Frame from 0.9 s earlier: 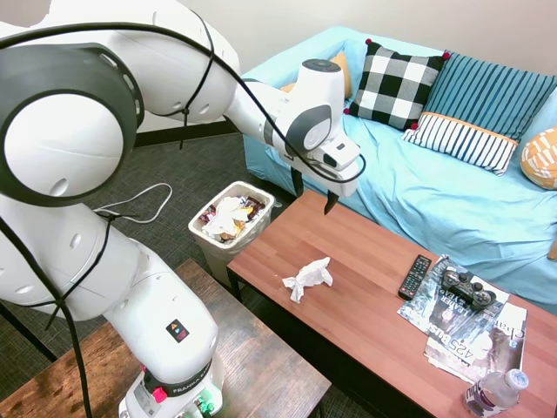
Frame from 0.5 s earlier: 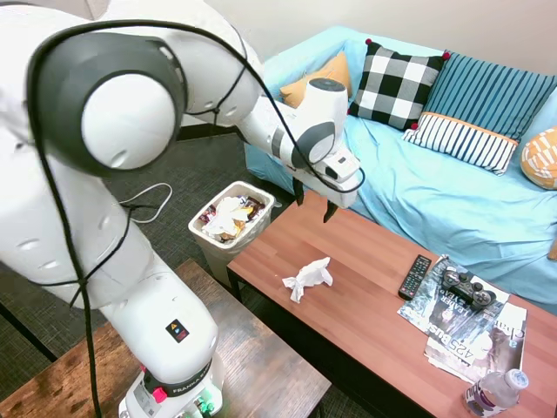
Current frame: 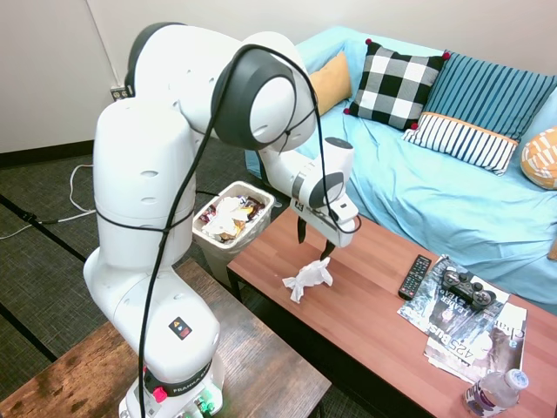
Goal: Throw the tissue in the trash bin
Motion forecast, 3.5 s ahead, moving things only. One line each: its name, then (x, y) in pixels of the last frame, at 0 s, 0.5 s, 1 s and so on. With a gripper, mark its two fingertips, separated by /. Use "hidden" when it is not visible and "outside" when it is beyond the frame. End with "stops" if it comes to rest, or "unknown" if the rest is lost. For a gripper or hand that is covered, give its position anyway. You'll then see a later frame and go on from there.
crumpled white tissue: (308, 278) (308, 278) (307, 277) (306, 277) (303, 270) (285, 225) (255, 198) (233, 192)
robot gripper: (301, 243)/(321, 260) (299, 266)/(316, 284) (300, 268)/(313, 282) (302, 269)/(311, 277) (301, 263)/(306, 267) (282, 217)/(287, 221) (251, 189)/(255, 193) (229, 183)/(233, 186)

